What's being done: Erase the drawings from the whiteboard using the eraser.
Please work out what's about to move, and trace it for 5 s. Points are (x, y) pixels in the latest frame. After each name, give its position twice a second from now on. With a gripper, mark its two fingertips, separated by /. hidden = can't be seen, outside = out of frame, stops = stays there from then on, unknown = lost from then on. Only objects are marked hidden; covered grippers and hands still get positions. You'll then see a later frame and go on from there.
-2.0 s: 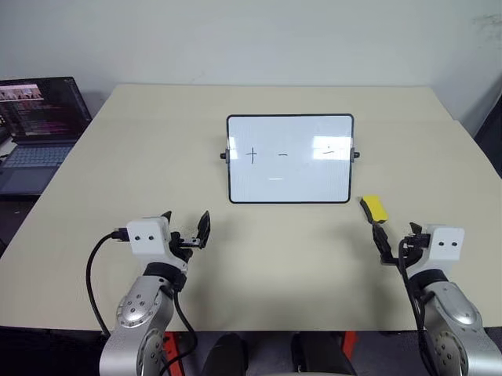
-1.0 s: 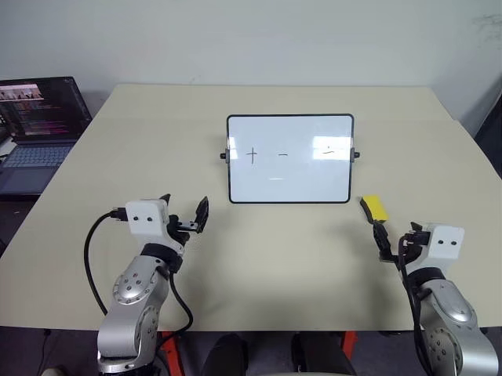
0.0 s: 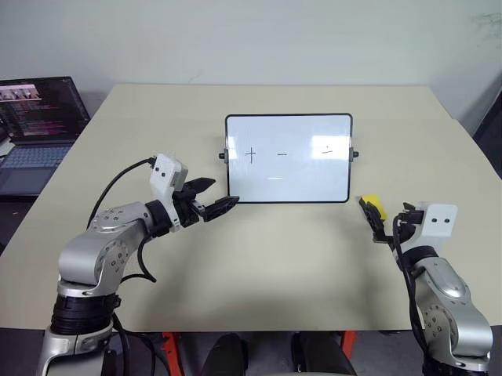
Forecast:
left gripper: (216, 180)/(240, 197) (222, 164)/(246, 183) (220, 163)/(245, 183) (216, 156)/(241, 176) (217, 154)/(241, 174) (220, 154)/(244, 175) (226, 154)/(248, 177) stops
right gripper: (367, 201)/(403, 203) (368, 200)/(403, 201) (369, 199)/(404, 201) (369, 199)/(405, 201) (368, 198)/(404, 199) (368, 197)/(403, 198) (364, 193)/(399, 194) (359, 190)/(395, 190) (354, 199)/(387, 196) stops

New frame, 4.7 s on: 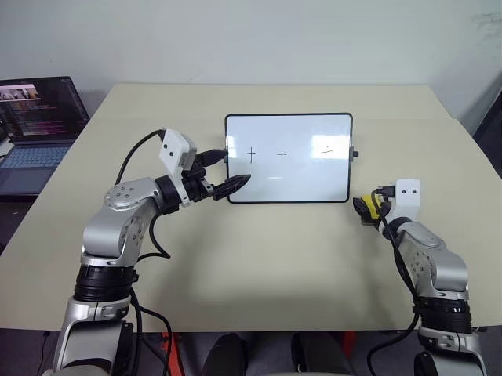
yellow and black eraser: (373, 209) (375, 208) (376, 207) (373, 192) (363, 156) (342, 134) (327, 140) (330, 155) (336, 174) (338, 134) (330, 132)
right gripper: (353, 198)/(387, 196) (356, 198)/(384, 196) (358, 197)/(381, 195) (358, 183)/(378, 181) (350, 150)/(371, 146) (329, 129)/(350, 125) (314, 135)/(334, 131) (317, 150)/(337, 146) (323, 168)/(343, 164) (324, 129)/(346, 124) (317, 127)/(338, 123)

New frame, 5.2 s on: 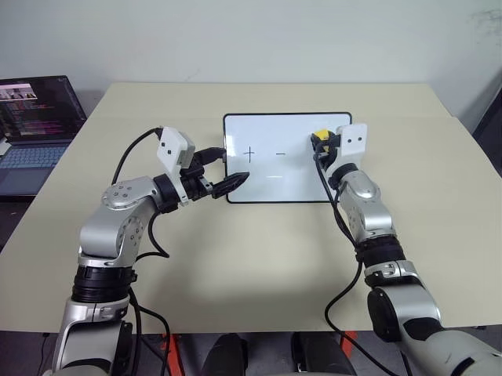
yellow and black eraser: (324, 142) (330, 171) (351, 119) (348, 145) (345, 161) (347, 145) (343, 163) (342, 183) (346, 157) (346, 148) (322, 141)
right gripper: (311, 137)/(332, 133) (318, 165)/(337, 162) (337, 114)/(359, 110) (335, 141)/(356, 137) (332, 155)/(353, 152) (334, 140)/(355, 137) (331, 158)/(351, 155) (330, 178)/(350, 175) (333, 151)/(354, 148) (332, 143)/(353, 139) (307, 137)/(328, 132)

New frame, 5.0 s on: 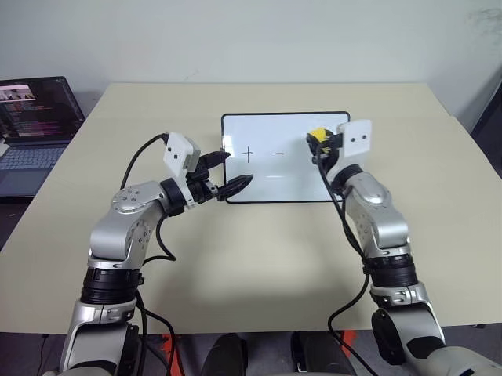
yellow and black eraser: (322, 141) (300, 143) (279, 145) (278, 151) (291, 162) (304, 172) (301, 144) (282, 151) (299, 167) (317, 171) (319, 167)
right gripper: (307, 137)/(328, 132) (287, 139)/(306, 134) (266, 141)/(284, 136) (265, 148)/(283, 142) (279, 159)/(297, 152) (293, 169)/(311, 163) (288, 142)/(307, 135) (270, 149)/(288, 142) (286, 164)/(305, 157) (302, 168)/(321, 161) (303, 164)/(324, 157)

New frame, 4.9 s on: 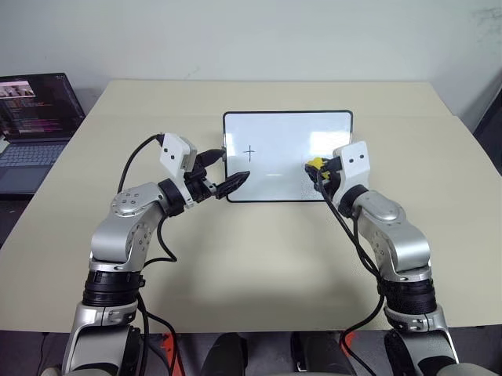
yellow and black eraser: (321, 169) (311, 161) (306, 157) (300, 150) (289, 143) (277, 141) (266, 141) (255, 141) (241, 148) (239, 154) (248, 159)
left gripper: (225, 150)/(250, 172) (206, 162)/(232, 180) (202, 161)/(228, 179) (201, 158)/(228, 176) (201, 154)/(229, 173) (201, 150)/(229, 170) (200, 146)/(229, 167) stops
right gripper: (305, 166)/(325, 159) (296, 157)/(316, 150) (291, 154)/(311, 146) (285, 148)/(305, 140) (274, 141)/(294, 134) (262, 139)/(281, 131) (251, 139)/(270, 131) (240, 139)/(259, 131) (228, 148)/(245, 138) (227, 153)/(243, 144) (238, 159)/(254, 149)

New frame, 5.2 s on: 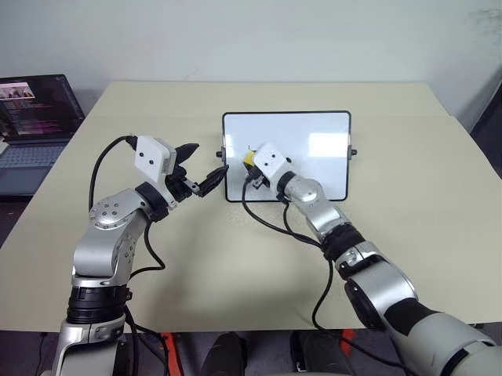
yellow and black eraser: (254, 161) (269, 166) (250, 139) (243, 151) (244, 151) (246, 154) (249, 157) (251, 157) (249, 154) (241, 146) (249, 144)
left gripper: (199, 145)/(229, 165) (199, 144)/(228, 165) (199, 145)/(229, 164) (202, 146)/(231, 167) (202, 147)/(232, 167) (204, 147)/(234, 166) (205, 146)/(235, 165) (208, 146)/(238, 166) stops
right gripper: (244, 161)/(260, 152) (257, 166)/(274, 156) (238, 139)/(256, 129) (232, 152)/(249, 141) (234, 151)/(249, 141) (236, 154)/(252, 144) (238, 157)/(254, 147) (240, 157)/(256, 147) (238, 154)/(254, 143) (232, 146)/(247, 136) (239, 145)/(254, 134)

